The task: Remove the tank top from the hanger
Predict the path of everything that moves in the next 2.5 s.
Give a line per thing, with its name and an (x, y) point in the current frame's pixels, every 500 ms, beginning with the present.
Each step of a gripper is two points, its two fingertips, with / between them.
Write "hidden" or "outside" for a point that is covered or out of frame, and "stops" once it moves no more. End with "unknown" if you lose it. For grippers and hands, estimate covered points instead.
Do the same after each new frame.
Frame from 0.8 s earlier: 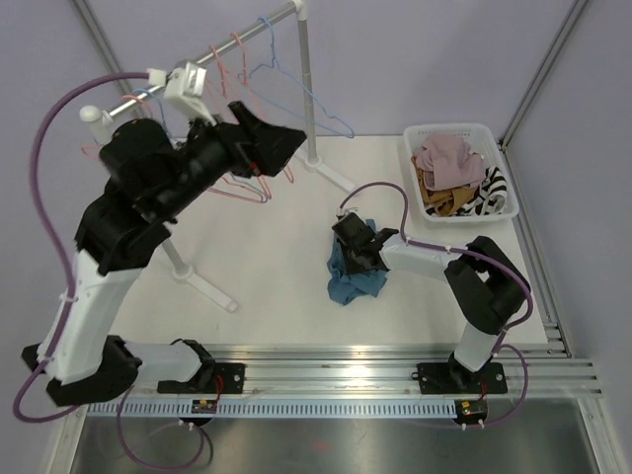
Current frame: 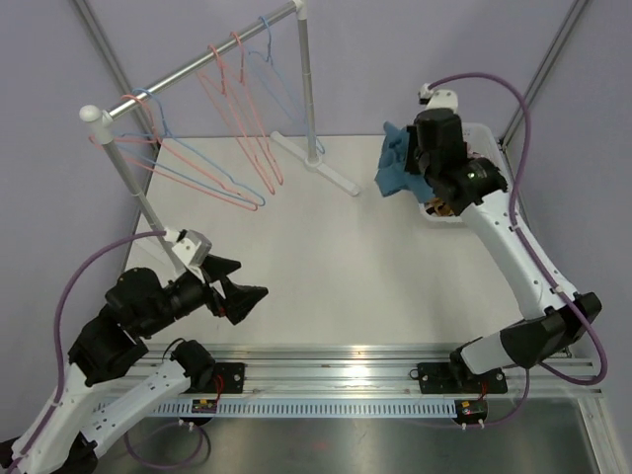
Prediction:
blue tank top: (402, 164) (445, 148) (453, 172) (457, 169) stops
robot's left gripper: (242, 264)/(268, 288) (213, 260)/(247, 271) (167, 262)/(206, 255) (159, 264)/(199, 256) (147, 249)/(191, 244) (137, 250)/(183, 247)
robot's right gripper: (414, 153)/(415, 153) (453, 137)/(454, 137) (449, 173)/(452, 174) (448, 151)/(479, 162) (444, 177)/(484, 182) (468, 236)/(512, 239)

